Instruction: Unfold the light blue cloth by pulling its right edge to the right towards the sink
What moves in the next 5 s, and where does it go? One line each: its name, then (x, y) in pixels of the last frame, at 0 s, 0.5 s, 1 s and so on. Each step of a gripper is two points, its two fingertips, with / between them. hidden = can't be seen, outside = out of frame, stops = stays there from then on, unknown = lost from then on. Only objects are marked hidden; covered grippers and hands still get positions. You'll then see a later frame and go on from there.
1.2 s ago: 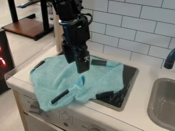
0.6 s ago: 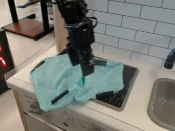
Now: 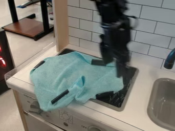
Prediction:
light blue cloth: (73, 80) (73, 80) (73, 80) (73, 80) (73, 80) (74, 80) (75, 81) (80, 85) (87, 90) (90, 91) (92, 91)
black robot gripper: (108, 63)/(122, 77) (117, 77)/(131, 93) (112, 87)/(123, 104) (110, 91)/(121, 107) (111, 94)/(119, 105) (111, 98)/(116, 102) (117, 89)/(120, 93) (130, 86)/(134, 89) (144, 92)/(148, 94) (145, 93)/(155, 100) (142, 90)/(161, 103)

